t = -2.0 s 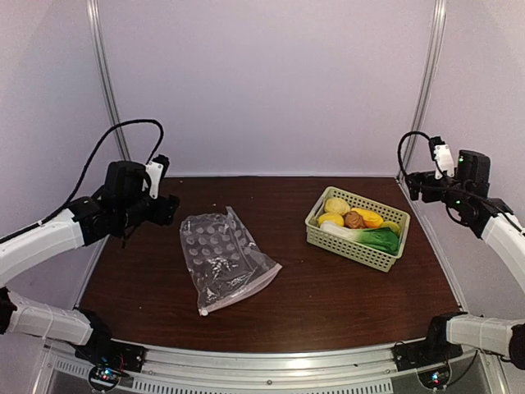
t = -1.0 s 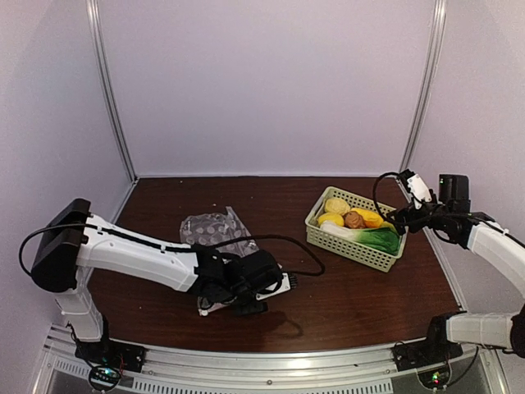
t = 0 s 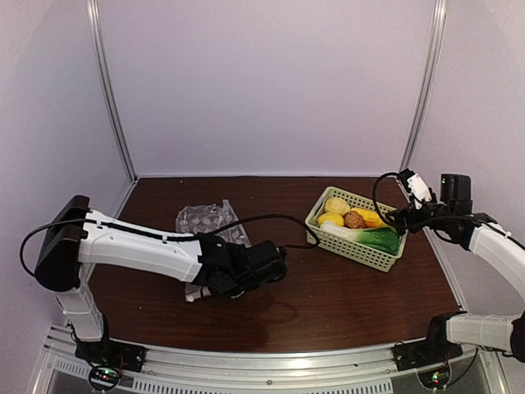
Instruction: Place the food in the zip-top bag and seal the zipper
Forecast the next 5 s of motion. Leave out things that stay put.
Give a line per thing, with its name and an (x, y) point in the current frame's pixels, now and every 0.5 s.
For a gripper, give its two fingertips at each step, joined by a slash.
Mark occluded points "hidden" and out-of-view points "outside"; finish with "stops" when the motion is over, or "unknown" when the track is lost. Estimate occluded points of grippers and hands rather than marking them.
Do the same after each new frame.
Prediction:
clear zip-top bag: (216, 250) (216, 250) (214, 247) (220, 231) (252, 215) (257, 220) (259, 218) (262, 201) (266, 181) (269, 177) (268, 175)
green and white bok choy: (363, 236) (363, 236) (363, 236) (363, 236) (363, 236) (363, 236) (354, 245) stops
green-yellow mango: (390, 229) (390, 229) (390, 229) (390, 229) (390, 229) (390, 229) (387, 246) stops
oblong orange-yellow fruit: (367, 218) (367, 218) (367, 218) (367, 218) (367, 218) (367, 218) (371, 228) stops
robot's left gripper: (240, 256)/(245, 267) (233, 258)/(243, 278) (224, 264)/(229, 278) (225, 243)/(226, 243) (260, 219)/(260, 219) (265, 229)/(265, 229) (266, 224)/(266, 224) (265, 204)/(265, 204) (268, 176)/(268, 176) (266, 176)/(266, 176) (257, 174)/(257, 174)
robot's right gripper: (385, 215)/(409, 199) (383, 216)/(407, 200) (384, 216)/(407, 200) (399, 202)/(423, 189) (393, 205)/(407, 198) (388, 210)/(397, 206) (394, 232)/(403, 228) (332, 189)/(346, 179) (278, 180)/(291, 176) (282, 168)/(282, 168) (286, 164)/(288, 164)

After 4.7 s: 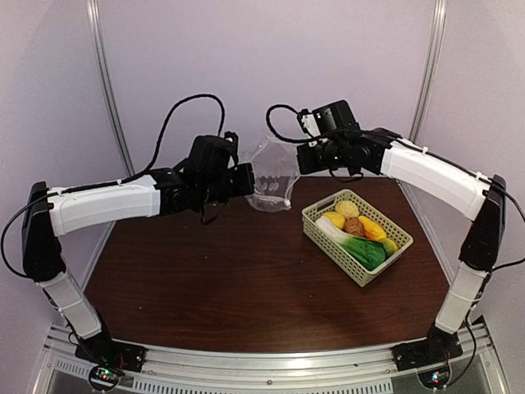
clear zip-top bag: (272, 176) (264, 175) (257, 175) (259, 171) (248, 177) (238, 181) (234, 185) (232, 188) (238, 189) (248, 190) (258, 191)
green and white bok choy: (354, 245) (354, 245) (354, 245) (354, 245) (354, 245) (354, 245) (354, 245) (354, 245) (344, 244) (327, 241) (311, 238)
robot's left gripper: (253, 177)/(253, 177) (257, 174)/(257, 174) (253, 174)/(253, 174) (245, 175)/(245, 175) (235, 172)/(235, 172) (232, 181)/(232, 181) (227, 179)/(228, 179) (226, 181)/(226, 181) (225, 182)/(225, 182) (240, 194)/(240, 194) (256, 188)/(256, 188)
robot's right gripper: (301, 159)/(301, 159) (274, 162)/(282, 159) (262, 178)/(266, 176) (290, 161)/(290, 161) (271, 181)/(283, 175) (341, 208)/(357, 189) (361, 252)/(372, 236) (361, 260)/(367, 251) (373, 224)/(374, 222) (358, 231)/(359, 230) (326, 247)/(326, 246)

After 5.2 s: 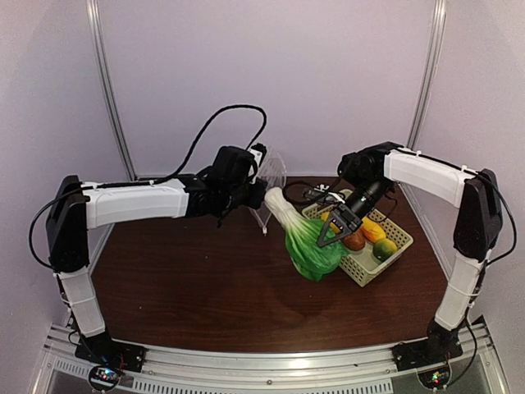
clear zip-top bag: (262, 190) (265, 194) (248, 207) (274, 211) (281, 216) (278, 199) (266, 209) (264, 216) (262, 223) (255, 232) (258, 229)
green and white bok choy: (306, 237) (314, 236) (307, 221) (309, 225) (301, 223) (284, 213) (264, 223) (263, 229) (262, 235) (252, 241) (254, 243)
robot's left gripper: (259, 186)/(260, 186) (261, 190)/(262, 190) (274, 201)/(274, 201) (283, 213)/(283, 214) (293, 227)/(294, 227) (306, 210)/(306, 210) (303, 198)/(303, 198) (273, 202)/(273, 202) (267, 198)/(267, 198) (261, 223)/(261, 223) (259, 214)/(260, 214)
robot's right gripper: (320, 246)/(320, 246) (325, 241)/(326, 241) (318, 227)/(319, 228) (320, 228)/(320, 229) (308, 226)/(308, 226) (296, 206)/(297, 206) (277, 207)/(284, 209) (299, 201)/(310, 197) (347, 201)/(358, 196) (350, 232)/(362, 225) (350, 240)/(361, 233)

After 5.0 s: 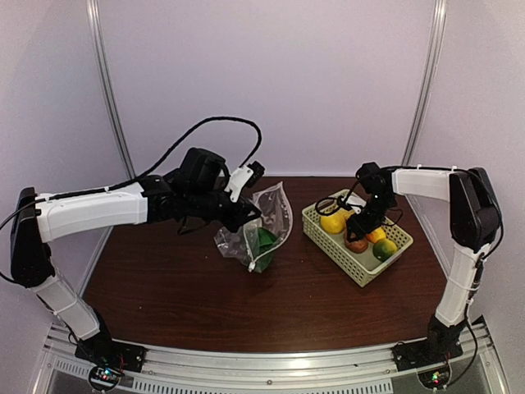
clear zip-top bag: (258, 229) (259, 226) (264, 226) (269, 226) (267, 226) (266, 225) (265, 222) (259, 222) (256, 212) (255, 187) (249, 216)
green and white bok choy: (254, 243) (258, 240) (262, 237) (274, 237) (270, 239) (270, 241) (268, 239) (258, 236) (256, 227) (257, 205) (244, 234)
brown potato: (356, 240) (355, 204) (297, 183) (284, 194) (285, 198) (285, 204) (276, 208) (269, 210) (260, 206) (249, 195) (238, 216)
robot's left gripper: (259, 214)/(260, 214) (261, 208)/(261, 208) (270, 208)/(270, 208) (272, 194)/(272, 194) (275, 186)/(275, 186) (274, 191)/(275, 191) (258, 194)/(258, 194) (260, 197)/(260, 197) (251, 175)/(251, 175) (232, 156)/(232, 156) (250, 192)/(250, 192)
robot's right gripper: (350, 240)/(361, 233) (350, 205)/(360, 198) (300, 180)/(305, 174) (282, 190)/(289, 183) (277, 202)/(288, 194) (273, 203)/(289, 188) (313, 175)/(330, 160) (286, 208)/(300, 201) (282, 157)/(283, 157) (279, 146)/(280, 146) (283, 194)/(295, 185)

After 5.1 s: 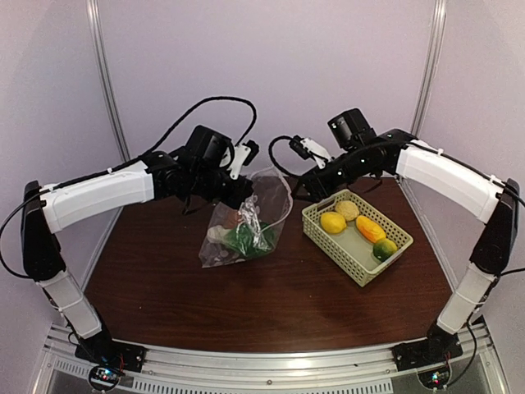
clear zip-top bag: (249, 222) (245, 230) (242, 226) (242, 226) (242, 225) (243, 224) (246, 224) (255, 223) (283, 211) (270, 200) (278, 208)
green and white bok choy: (242, 239) (239, 245) (235, 242) (235, 241) (236, 241) (236, 241) (240, 240) (249, 240) (287, 231) (265, 222) (281, 227)
brown potato: (236, 220) (231, 228) (229, 225) (229, 225) (229, 224) (230, 224) (233, 223) (243, 222) (282, 214) (260, 201) (274, 209)
long green cucumber: hidden hidden hidden hidden hidden (349, 245) (343, 221) (330, 167) (293, 128) (280, 166) (291, 190)
robot's left gripper: (251, 192)/(251, 192) (255, 208)/(255, 208) (251, 204)/(251, 204) (250, 203)/(250, 203) (249, 201)/(249, 201) (249, 201)/(249, 201) (249, 201)/(249, 201) (259, 196)/(259, 196) (270, 177)/(270, 177) (268, 162)/(268, 162) (267, 167)/(267, 167)
robot's right gripper: (294, 195)/(306, 186) (342, 213)/(351, 201) (334, 221)/(342, 206) (335, 234)/(343, 222) (335, 253)/(345, 244) (347, 250)/(352, 245) (347, 235)/(351, 231) (333, 179)/(336, 176) (291, 134)/(292, 131) (286, 152)/(290, 141) (292, 156)/(297, 148)

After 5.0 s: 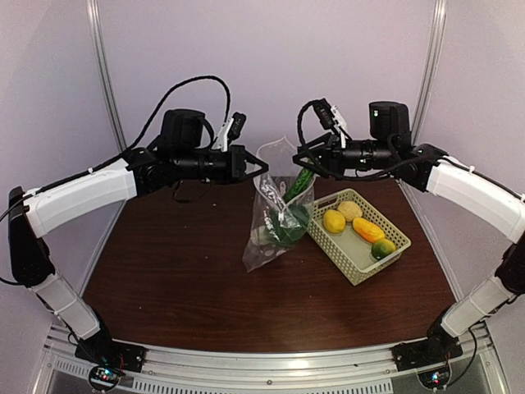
clear zip-top bag: (279, 209) (269, 211) (272, 213) (260, 207) (255, 231) (255, 231) (255, 231) (262, 223) (274, 222) (269, 228) (266, 217)
green and white bok choy: (282, 227) (266, 230) (275, 231) (259, 226) (250, 244) (250, 244) (250, 244) (255, 237) (274, 238) (268, 246) (265, 241)
brown potato: (276, 210) (260, 211) (270, 213) (255, 206) (258, 221) (258, 221) (258, 221) (256, 218) hidden hidden hidden
long green cucumber: (292, 192) (271, 211) (273, 215) (261, 208) (260, 230) (260, 230) (260, 230) (265, 223) (278, 227) (275, 234) (270, 229)
green-yellow mango: (383, 249) (383, 249) (383, 249) (383, 249) (383, 249) (379, 250) (373, 235) (318, 186) (293, 190) (281, 191) (249, 217)
robot's left gripper: (267, 168)/(267, 168) (266, 174)/(266, 174) (261, 186)/(261, 186) (255, 177)/(255, 178) (258, 209)/(258, 209) (259, 210)/(259, 210) (260, 209)/(260, 209) (267, 197)/(267, 198) (273, 185)/(273, 185) (273, 185)/(273, 185) (258, 180)/(258, 180)
robot's right gripper: (293, 159)/(298, 152) (306, 173)/(312, 163) (317, 188)/(325, 179) (359, 219)/(370, 208) (379, 245)/(391, 232) (381, 256)/(390, 248) (375, 238)/(383, 230) (326, 196)/(330, 186) (298, 199)/(305, 189) (282, 200)/(293, 187) (329, 161)/(342, 146)

